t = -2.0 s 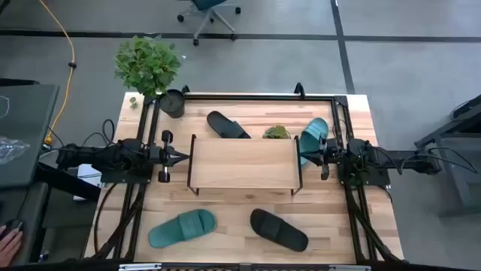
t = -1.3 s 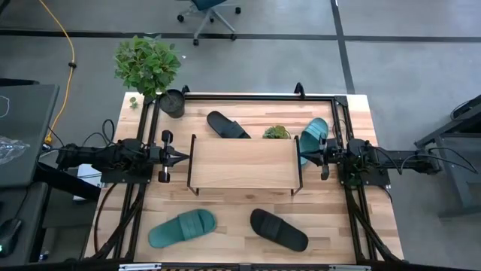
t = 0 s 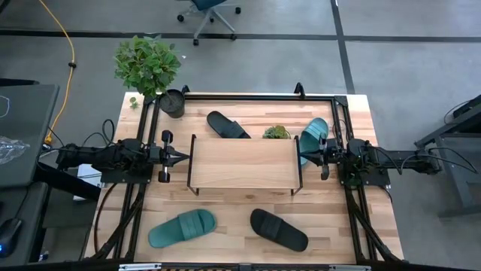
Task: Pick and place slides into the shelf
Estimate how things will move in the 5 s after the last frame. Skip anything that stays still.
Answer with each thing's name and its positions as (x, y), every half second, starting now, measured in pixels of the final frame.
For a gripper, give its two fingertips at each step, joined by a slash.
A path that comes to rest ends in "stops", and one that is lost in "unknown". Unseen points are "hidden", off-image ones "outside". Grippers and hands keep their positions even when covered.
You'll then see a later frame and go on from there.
robot's left gripper: (189, 158)/(189, 158) (189, 158)/(189, 159) (189, 159)/(189, 159) (189, 159)/(189, 159) (189, 159)/(189, 159) (189, 159)/(189, 159) (189, 159)/(189, 159) (189, 160)/(189, 161) (184, 167)/(184, 167) (172, 146)/(172, 146) (165, 132)/(165, 132)
robot's right gripper: (300, 154)/(300, 154) (300, 154)/(300, 154) (300, 154)/(300, 154) (300, 154)/(300, 154) (302, 158)/(302, 158) (311, 153)/(311, 153) (341, 125)/(341, 125) (345, 114)/(345, 114) (345, 114)/(345, 114) (341, 115)/(341, 115) (328, 114)/(328, 114)

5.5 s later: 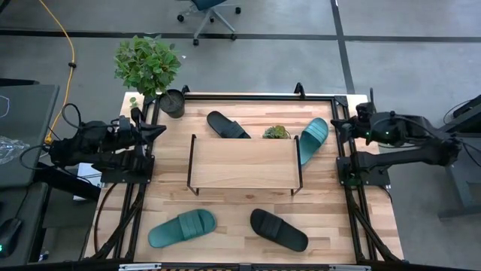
robot's right gripper: (329, 122)/(329, 122) (335, 114)/(336, 114) (324, 113)/(326, 112) (316, 108)/(318, 108) (314, 120)/(317, 120) (319, 132)/(322, 131) (316, 128)/(320, 127) (312, 124)/(316, 124) (313, 124)/(317, 124) (317, 133)/(320, 132) (316, 133)/(319, 132)

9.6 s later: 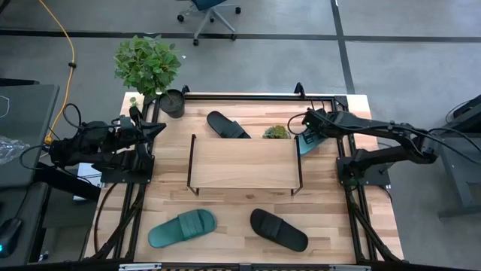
teal slide: (312, 135) (312, 131) (309, 123) (307, 115) (303, 104) (294, 106) (286, 114) (281, 122) (277, 126) (273, 129) (273, 132)
robot's right gripper: (320, 129)/(320, 129) (322, 124)/(322, 124) (323, 115)/(323, 115) (322, 108)/(322, 108) (316, 96)/(316, 96) (304, 97)/(304, 97) (294, 105)/(294, 105) (287, 117)/(287, 117) (283, 114)/(283, 114) stops

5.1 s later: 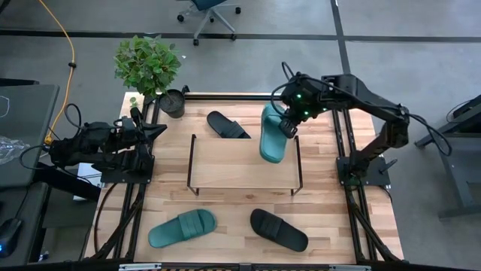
teal slide: (274, 132) (276, 146) (278, 153) (282, 159) (282, 160) (284, 160) (285, 161) stops
robot's right gripper: (282, 119)/(282, 119) (281, 132)/(281, 132) (283, 139)/(283, 139) (284, 146)/(284, 146) (286, 149)/(286, 149) (288, 149)/(288, 149) (290, 150)/(290, 150) (291, 151)/(291, 151) (291, 155)/(292, 152) (291, 160)/(291, 154) (293, 153)/(294, 146)

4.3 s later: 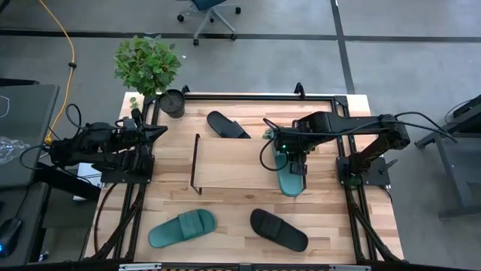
robot's left gripper: (168, 128)/(168, 128) (168, 128)/(168, 128) (168, 128)/(168, 128) (173, 144)/(173, 144) (186, 180)/(186, 180) (182, 211)/(182, 211) (181, 230)/(181, 230) (178, 245)/(178, 245) (184, 237)/(186, 241) (180, 236)/(183, 242) (182, 228)/(185, 234)
robot's right gripper: (291, 157)/(292, 151) (291, 158)/(291, 152) (290, 137)/(292, 131) (290, 134)/(293, 128) (296, 138)/(298, 132) (298, 139)/(300, 133) (294, 140)/(296, 134) (294, 147)/(296, 141) (295, 152)/(297, 145) (296, 156)/(297, 150) (296, 157)/(297, 150)

